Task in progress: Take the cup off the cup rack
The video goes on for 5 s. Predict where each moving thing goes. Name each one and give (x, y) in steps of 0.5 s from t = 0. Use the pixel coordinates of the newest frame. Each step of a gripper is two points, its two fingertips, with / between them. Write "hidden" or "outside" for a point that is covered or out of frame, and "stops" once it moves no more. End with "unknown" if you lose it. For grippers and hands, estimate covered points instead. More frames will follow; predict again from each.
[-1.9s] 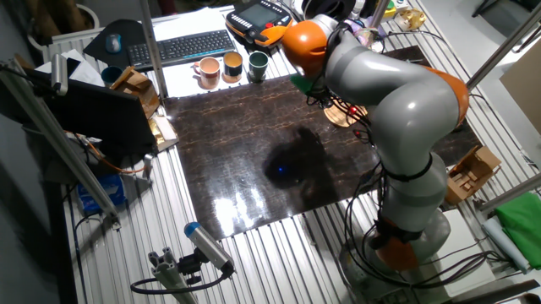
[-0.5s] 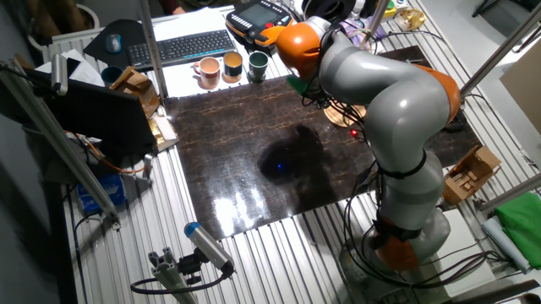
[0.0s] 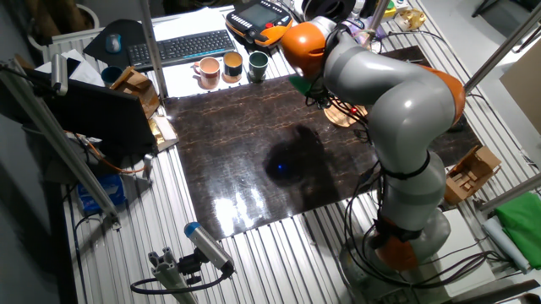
gripper: (321, 93)/(328, 106) (321, 92)/(328, 106) (325, 89)/(331, 102) (326, 88)/(333, 101) (328, 87)/(334, 100) (328, 86)/(335, 100) (329, 86)/(336, 99) stops

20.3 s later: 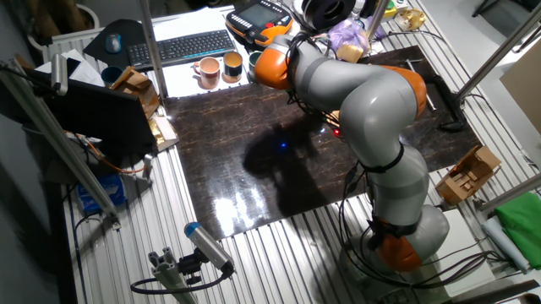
gripper: (330, 92)/(332, 97) (328, 92)/(331, 97) (327, 92)/(329, 97) (324, 93)/(327, 98) (321, 95)/(324, 100) (317, 95)/(320, 100) (315, 96)/(318, 101) stops

